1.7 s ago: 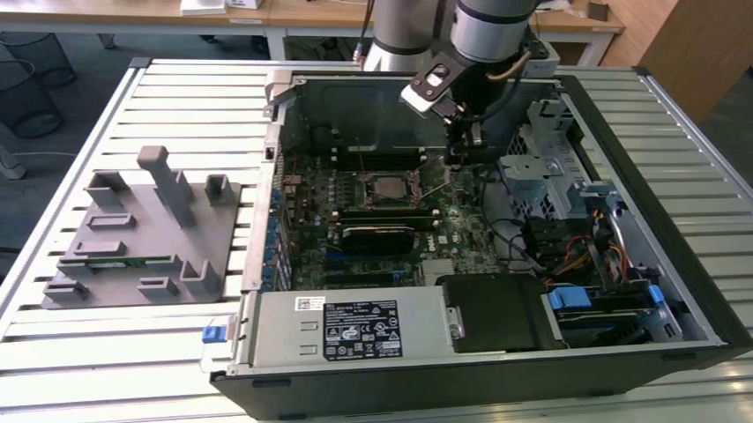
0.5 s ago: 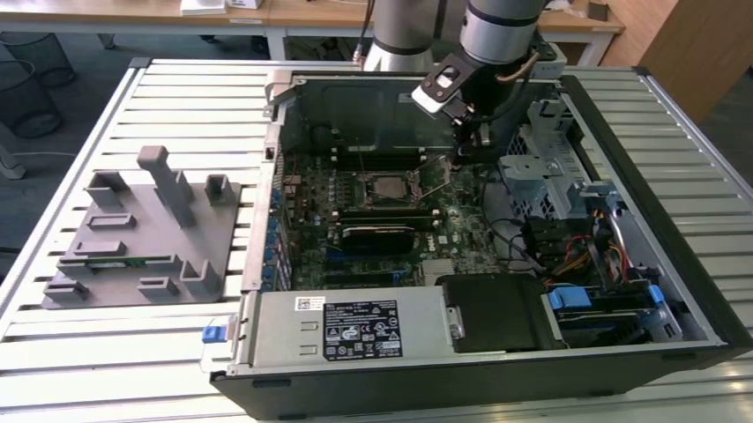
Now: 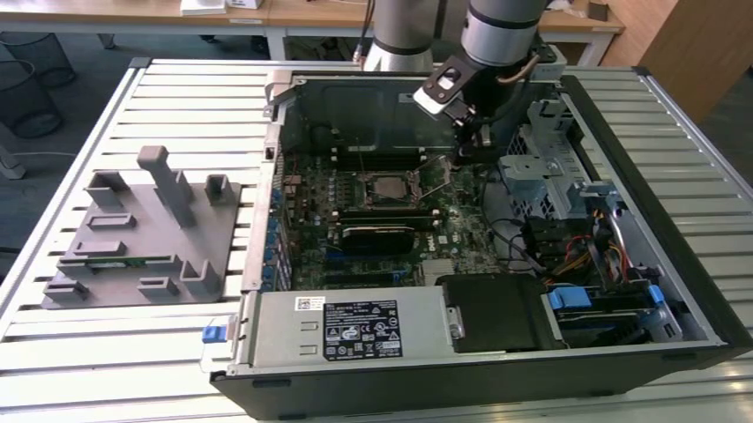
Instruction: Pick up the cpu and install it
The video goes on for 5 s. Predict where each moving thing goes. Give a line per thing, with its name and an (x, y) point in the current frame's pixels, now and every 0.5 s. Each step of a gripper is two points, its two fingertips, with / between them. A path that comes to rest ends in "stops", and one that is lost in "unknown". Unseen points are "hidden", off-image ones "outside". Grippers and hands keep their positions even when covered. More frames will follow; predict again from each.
metal CPU socket retention bracket: (433, 177) (433, 177) (433, 177) (433, 177) (432, 177) (431, 175) (428, 174) (426, 173) (423, 172) stops
gripper: (459, 173)/(459, 173) (459, 174)/(459, 174) (458, 176)/(458, 176) (457, 178)/(457, 177) (453, 178)/(453, 178) (450, 178)/(450, 178) (446, 178)/(446, 178) (442, 178)/(442, 178) (438, 178)/(438, 178) (434, 178)/(434, 178) (430, 179)/(430, 178)

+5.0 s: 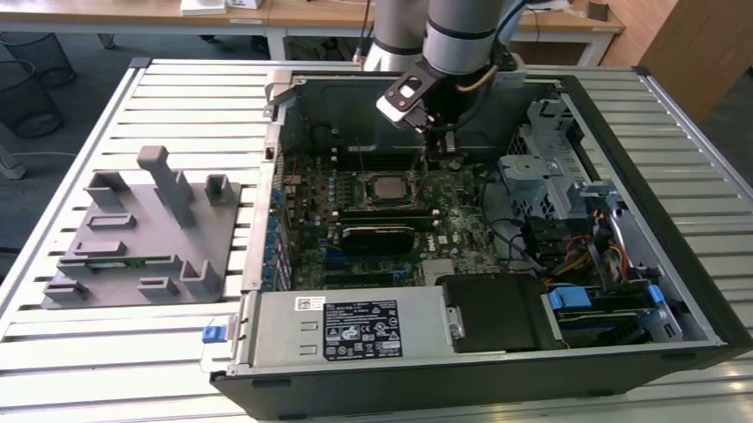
metal CPU socket retention bracket: (418, 170) (414, 171) (410, 171) (407, 172) (403, 173) (400, 174) (397, 176) (394, 179) (392, 182) stops
gripper: (430, 179)/(430, 178) (425, 179)/(424, 179) (417, 179)/(417, 179) (411, 180)/(410, 179) (403, 181)/(403, 181) (397, 182)/(397, 182) (390, 185)/(390, 185) (383, 187)/(383, 187) (380, 189)/(380, 188) (378, 189)/(378, 189) (373, 192)/(373, 191)

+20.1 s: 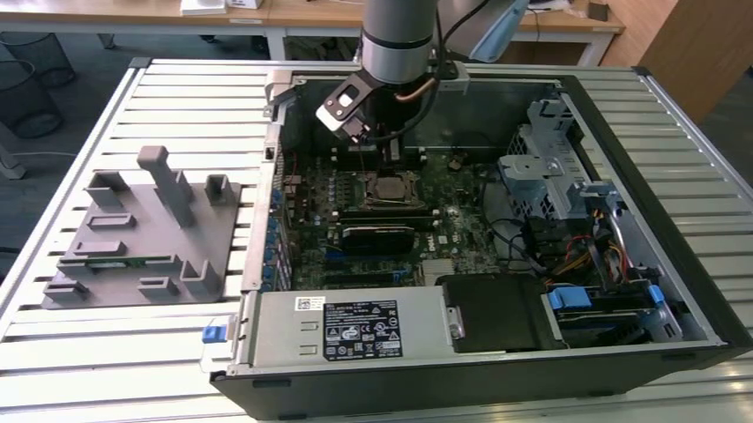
gripper: (384, 186)/(384, 185) (384, 184)/(384, 184) (385, 183)/(384, 182) (385, 181)/(385, 181) (385, 180)/(385, 179) (385, 177)/(385, 177) (385, 174)/(385, 174) (385, 172)/(385, 172) (386, 170)/(386, 170) stops

